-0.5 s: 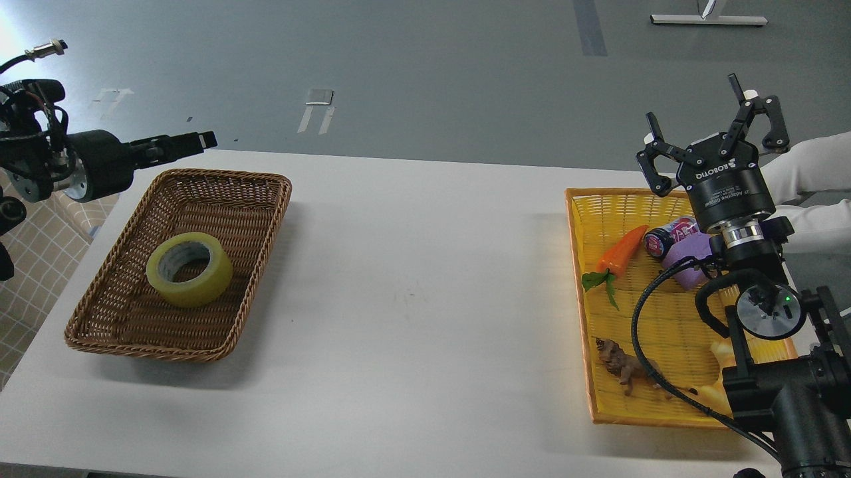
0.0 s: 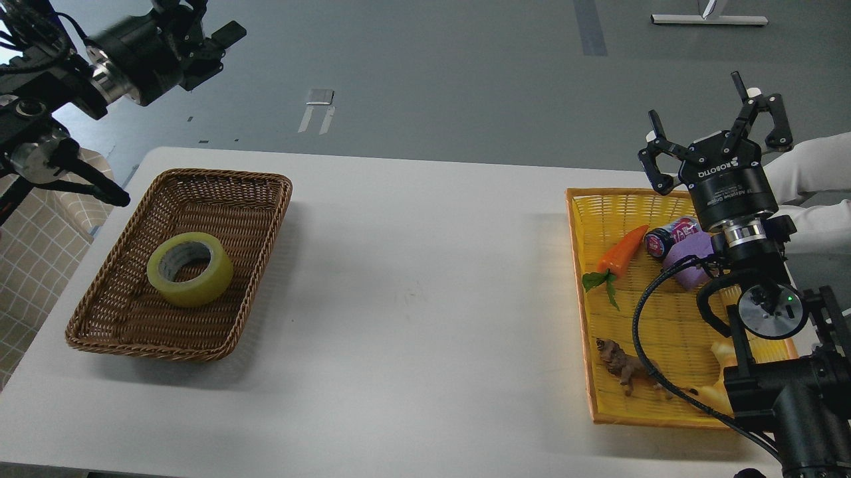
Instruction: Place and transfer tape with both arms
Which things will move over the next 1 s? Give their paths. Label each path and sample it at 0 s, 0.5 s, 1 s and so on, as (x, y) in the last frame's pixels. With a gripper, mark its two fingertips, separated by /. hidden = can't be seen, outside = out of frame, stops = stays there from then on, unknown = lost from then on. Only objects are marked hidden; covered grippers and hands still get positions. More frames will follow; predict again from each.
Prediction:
robot's left gripper: outside/(240, 18) outside outside/(342, 16)
robot's right gripper: (737, 74)/(660, 108) (740, 65)/(661, 100) (755, 19)/(675, 63)

